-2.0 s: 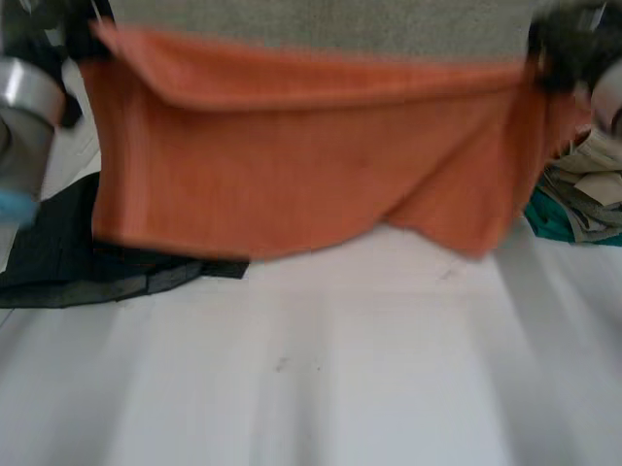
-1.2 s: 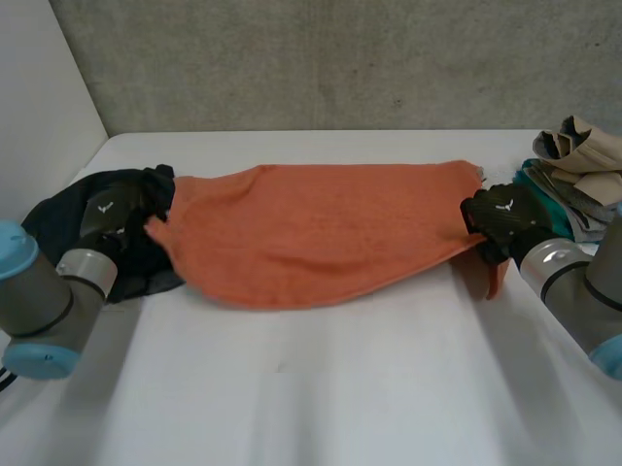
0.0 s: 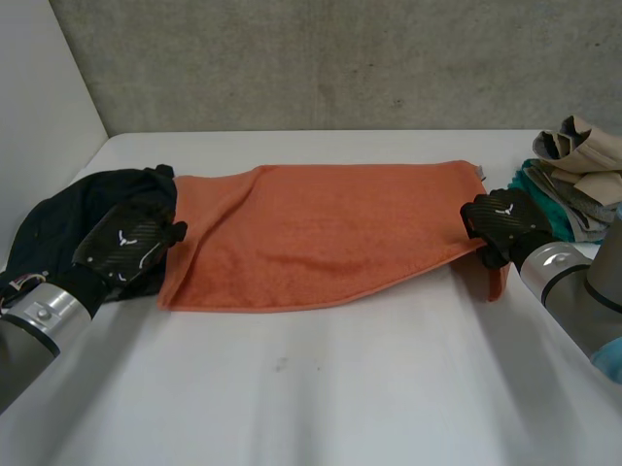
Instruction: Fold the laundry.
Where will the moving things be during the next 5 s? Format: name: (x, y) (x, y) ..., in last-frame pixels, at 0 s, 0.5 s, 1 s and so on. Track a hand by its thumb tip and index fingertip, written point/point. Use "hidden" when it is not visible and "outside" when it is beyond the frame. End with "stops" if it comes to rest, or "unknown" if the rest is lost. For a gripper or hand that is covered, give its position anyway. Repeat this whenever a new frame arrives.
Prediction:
orange towel: (326, 234) (326, 234) (326, 234) (322, 236) (338, 248) (342, 250) (347, 246) (353, 240) (363, 231) (374, 284) (372, 173)
left hand: (167, 252)/(184, 228) (157, 307)/(193, 257) (177, 297)/(195, 273) (176, 256)/(191, 237) (181, 296)/(196, 261) (183, 317)/(201, 281) (182, 293)/(199, 261) (180, 260)/(196, 232) (171, 213)/(186, 188) (175, 309)/(189, 284) (186, 111)/(197, 87)
right hand: (486, 255)/(470, 234) (484, 260)/(468, 240) (483, 263)/(468, 242) (488, 264)/(474, 243) (507, 262)/(492, 245) (508, 260)/(495, 244) (509, 257)/(496, 240) (512, 255)/(499, 236) (533, 249)/(513, 227) (584, 317)/(556, 297) (567, 102)/(553, 78)

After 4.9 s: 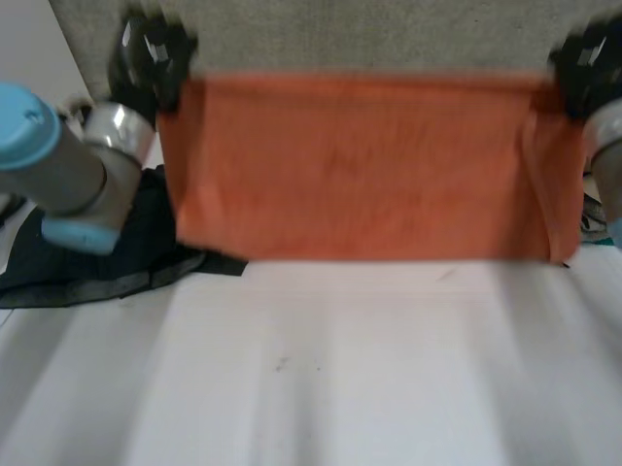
orange towel: (372, 168) (371, 193) (370, 218) (382, 227) (414, 213) (444, 207) (441, 204) (426, 200) (395, 219) (364, 239) (369, 108)
left hand: (177, 101)/(188, 78) (225, 149)/(236, 124) (273, 197)/(284, 171) (290, 213)/(301, 189) (263, 183)/(271, 165) (222, 144)/(225, 132) (271, 193)/(277, 177) (326, 253)/(339, 232) (265, 225)/(276, 207) (205, 197)/(214, 183) (168, 94)/(176, 70)
right hand: (573, 109)/(560, 84) (542, 73)/(525, 53) (510, 37)/(491, 22) (508, 14)/(487, 2) (550, 11)/(530, 1) (590, 30)/(572, 12) outside outside outside (553, 165)/(535, 145) (557, 66)/(545, 43)

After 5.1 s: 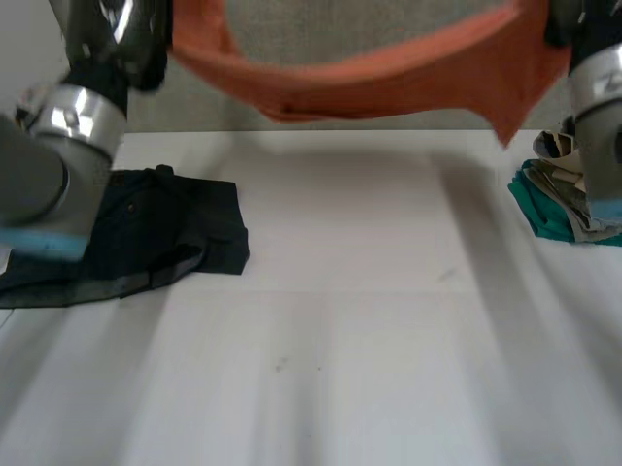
orange towel: (371, 74) (336, 244) (343, 246) (343, 249) (341, 250) (342, 250) (345, 246) (358, 293) (364, 250) (342, 164) (335, 151)
left hand: (161, 70)/(170, 44) (171, 301)/(183, 278) (183, 254)/(196, 228) (188, 236)/(204, 203) (204, 259)/(240, 213) (213, 286)/(268, 248) (181, 252)/(216, 217) (134, 340)/(154, 306) (193, 207)/(203, 184) (153, 153)/(158, 132) (131, 148)/(135, 130)
right hand: (558, 41)/(547, 17) (503, 296)/(484, 276) (503, 298)/(484, 278) (503, 300)/(484, 281) (504, 303)/(484, 283) (508, 305)/(488, 285) (520, 302)/(502, 282) (581, 353)/(553, 331) (526, 230)/(509, 209) (520, 176)/(504, 151) (513, 193)/(500, 165)

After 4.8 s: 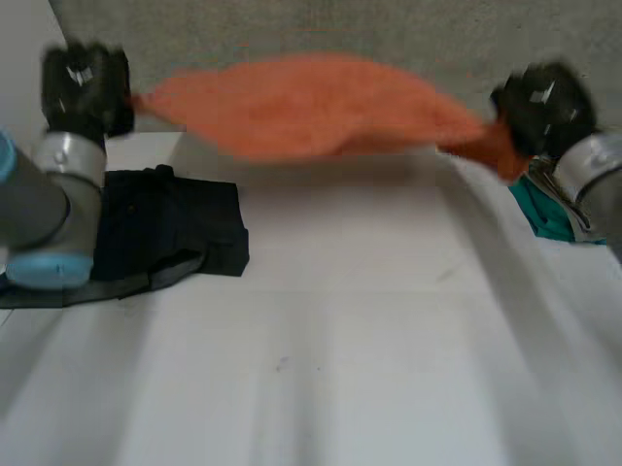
orange towel: (328, 113) (345, 210) (347, 213) (347, 178) (352, 91) (349, 104) (340, 272) (346, 280) (345, 264) (345, 258) (378, 266)
left hand: (128, 120)/(131, 101) (135, 188)/(141, 175) (134, 191)/(141, 177) (130, 199)/(138, 184) outside outside (131, 341)/(146, 313) (139, 271)/(150, 245) (164, 236)/(178, 176) (188, 242)/(205, 152) (198, 251)/(213, 157)
right hand: (517, 144)/(501, 116) (506, 267)/(500, 237) (511, 282)/(507, 253) (521, 263)/(516, 249) outside outside (581, 337)/(558, 320) (544, 256)/(526, 236) (527, 243)/(504, 191) (533, 270)/(509, 214) (540, 296)/(521, 265)

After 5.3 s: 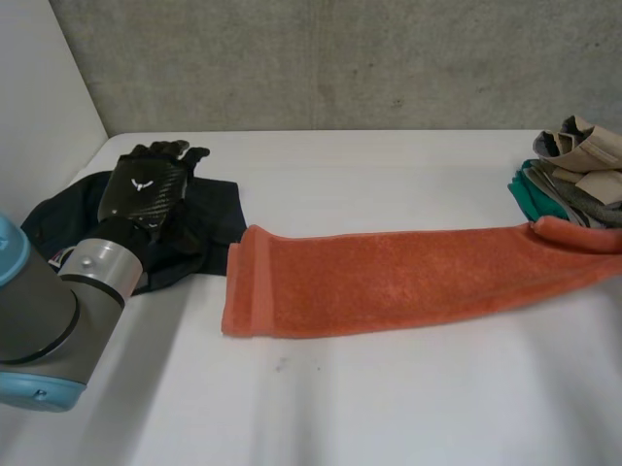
orange towel: (428, 278) (393, 280) (359, 282) (311, 286) (315, 294) (317, 295) (311, 295) (305, 284) (373, 184) (528, 82) (597, 139)
left hand: (194, 247)/(208, 151) (194, 247)/(207, 149) (194, 247)/(206, 147) (197, 244)/(210, 145) (262, 215)/(280, 113) (280, 318)/(286, 242) (301, 204)/(352, 96) (304, 217)/(356, 112) (304, 202)/(357, 92) (303, 176)/(357, 57) (312, 192)/(368, 75)
right hand: outside outside (457, 263)/(436, 229) (303, 282)/(267, 247) (357, 262)/(323, 174) (365, 310)/(331, 241) (368, 356)/(318, 278) (354, 327)/(315, 268) (422, 207)/(394, 170) (536, 54)/(513, 32) outside

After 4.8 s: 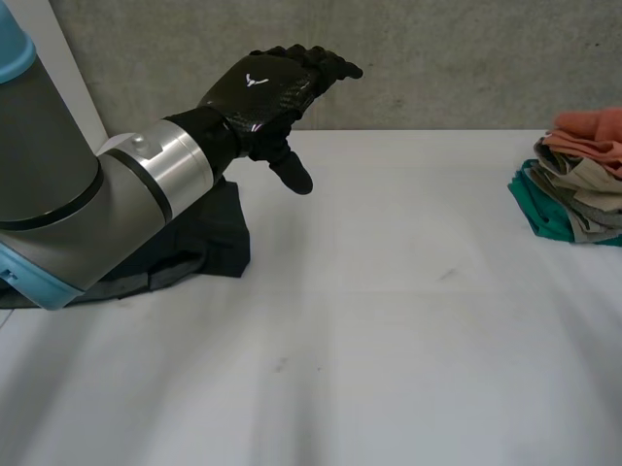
dark navy shorts: (121, 236) (121, 236) (121, 236) (124, 235) (272, 128) (303, 266) (294, 283) (297, 249) (331, 267) (347, 277) (344, 277)
left hand: (306, 189)/(361, 74) (320, 196)/(379, 76) (114, 153)/(137, 55) (148, 202)/(161, 183) (195, 63)/(208, 34) (233, 238)/(251, 172) (294, 190)/(326, 162) (266, 170)/(281, 144) (264, 240)/(278, 193) (266, 265)/(281, 214) (273, 241)/(289, 206)
right hand: outside outside (558, 153)/(539, 43) (485, 295)/(445, 210) (485, 299)/(445, 213) (497, 297)/(470, 209) (364, 367)/(348, 281) (372, 267)/(362, 221) (405, 247)/(388, 207) (422, 241)/(405, 207) (424, 251)/(412, 221)

